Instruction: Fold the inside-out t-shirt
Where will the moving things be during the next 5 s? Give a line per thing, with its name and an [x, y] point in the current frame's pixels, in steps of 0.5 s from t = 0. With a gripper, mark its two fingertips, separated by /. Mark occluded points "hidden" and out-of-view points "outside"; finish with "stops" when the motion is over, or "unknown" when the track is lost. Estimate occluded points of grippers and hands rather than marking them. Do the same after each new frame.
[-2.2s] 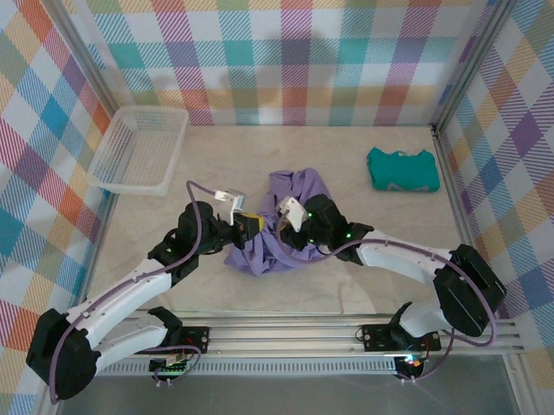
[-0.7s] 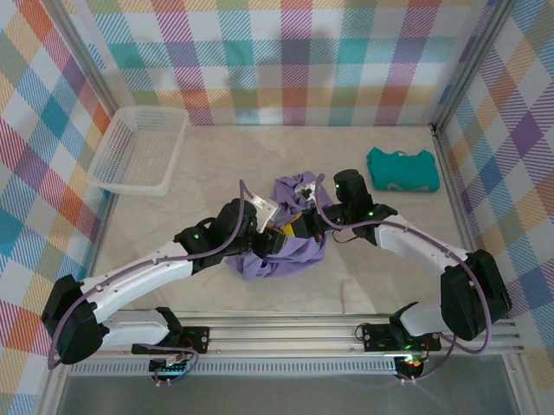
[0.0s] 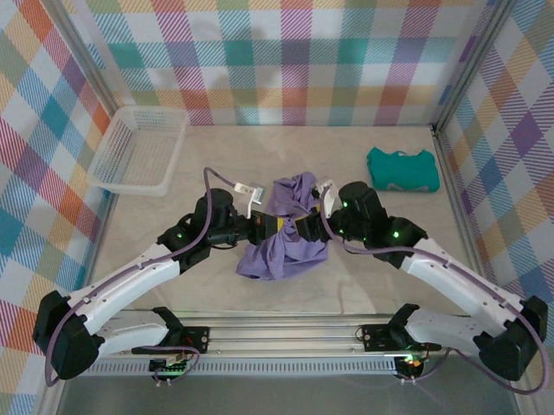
robot's left gripper: [281, 221]/[281, 221] [277, 223]/[277, 223] [261, 223]/[269, 224] [260, 224]/[276, 233] [277, 223]/[277, 224] [278, 228]/[278, 228] [277, 227]/[278, 227] [262, 219]/[265, 220] [243, 219]/[263, 228] [270, 234]/[280, 241] [270, 217]/[284, 219]
robot's right gripper: [298, 220]/[312, 210] [296, 227]/[300, 225] [295, 222]/[295, 222] [295, 220]/[295, 220] [306, 216]/[308, 215] [299, 236]/[307, 222] [296, 223]/[304, 217] [295, 224]/[295, 224] [292, 222]/[292, 222] stops

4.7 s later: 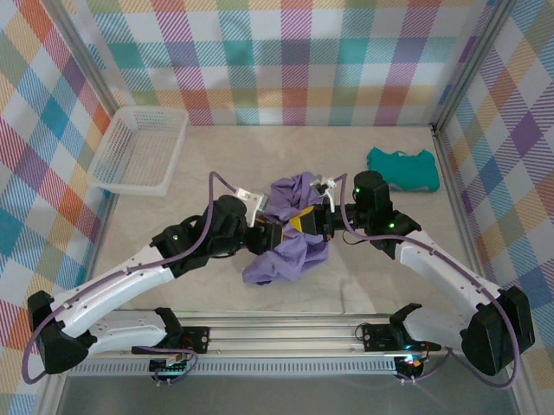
robot's left gripper: [268, 226]/[281, 230] [275, 219]/[285, 220] [278, 213]/[278, 213] [277, 219]/[277, 219] [274, 218]/[274, 218] [241, 200]/[254, 203] [261, 213]/[271, 217] [277, 211]/[277, 211] [281, 208]/[281, 208] [286, 204]/[287, 204] [250, 203]/[265, 207]
robot's right gripper: [292, 221]/[292, 221] [293, 221]/[293, 221] [298, 222]/[298, 221] [303, 226]/[309, 215] [288, 227]/[288, 227] [279, 219]/[279, 219] [280, 216]/[280, 216] [282, 218]/[282, 218] [293, 208]/[303, 203] [278, 226]/[287, 216] [296, 212]/[296, 212]

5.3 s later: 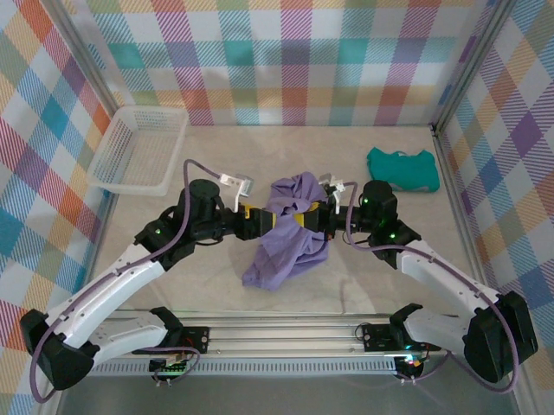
robot's left gripper: [261, 212]/[275, 217] [275, 212]/[287, 217] [274, 205]/[283, 208] [275, 207]/[275, 207] [275, 206]/[275, 206] [275, 203]/[275, 203] [275, 204]/[275, 204] [270, 202]/[270, 202] [260, 196]/[260, 196] stops
robot's right gripper: [295, 214]/[295, 214] [293, 216]/[293, 216] [293, 218]/[293, 218] [302, 213]/[305, 210] [306, 225]/[315, 213] [291, 234]/[295, 226] [283, 215]/[292, 207] [289, 201]/[289, 201] [299, 212]/[299, 212] [314, 205]/[318, 203] [281, 210]/[293, 189]

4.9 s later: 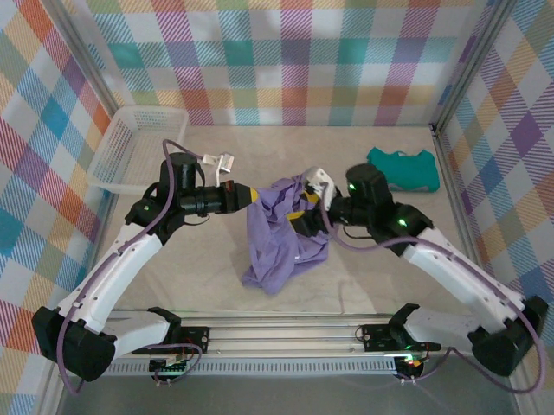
robot's left gripper: [256, 195]/[256, 195] [250, 196]/[250, 196] [228, 185]/[239, 183] [258, 208]/[270, 207] [269, 208]/[276, 207] [265, 199]/[265, 199] [254, 192]/[254, 192] [254, 218]/[254, 218] [253, 231]/[254, 231] [251, 233]/[251, 233] [251, 225]/[251, 225]
robot's right gripper: [289, 216]/[301, 196] [262, 200]/[262, 199] [269, 200]/[269, 200] [272, 193]/[272, 193] [274, 192]/[274, 192] [286, 189]/[286, 189] [293, 176]/[293, 176] [297, 195]/[300, 194] [294, 202]/[296, 201] [268, 202]/[279, 197] [298, 192]/[298, 192]

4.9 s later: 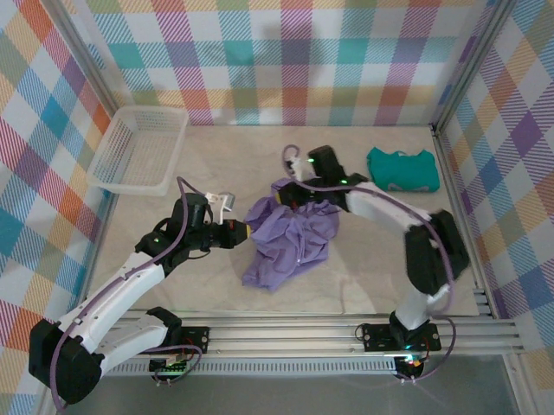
robot's left gripper: [249, 230]/[249, 230] [281, 224]/[281, 224] [279, 228]/[280, 228] [278, 231]/[278, 231] [278, 229]/[278, 229] [277, 230]/[277, 230] [271, 225]/[280, 227] [268, 241]/[280, 246] [271, 235]/[283, 244] [286, 231]/[295, 239] [269, 223]/[269, 223]
robot's right gripper: [278, 196]/[278, 196] [334, 230]/[338, 229] [306, 235]/[318, 228] [304, 250]/[320, 239] [313, 247]/[324, 240] [317, 236]/[317, 236] [320, 214]/[320, 214] [319, 207]/[319, 207] [329, 201]/[329, 201] stops

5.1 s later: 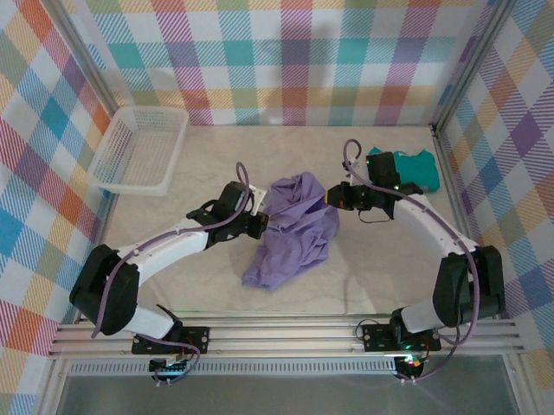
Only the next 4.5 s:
robot's left gripper: [266, 221]/[266, 221] [268, 223]/[280, 231] [292, 222]/[295, 240] [299, 227]/[298, 235] [291, 214]/[291, 214] [282, 212]/[282, 212] [273, 228]/[274, 228] [274, 237]/[274, 237] [274, 233]/[274, 233] [273, 231]/[273, 231]
robot's right gripper: [326, 198]/[326, 198] [321, 200]/[321, 200] [319, 199]/[319, 199] [318, 199]/[318, 199] [319, 200]/[319, 200] [320, 190]/[322, 190] [323, 209]/[326, 209] [315, 224]/[324, 222] [305, 250]/[311, 246] [306, 242]/[314, 237]

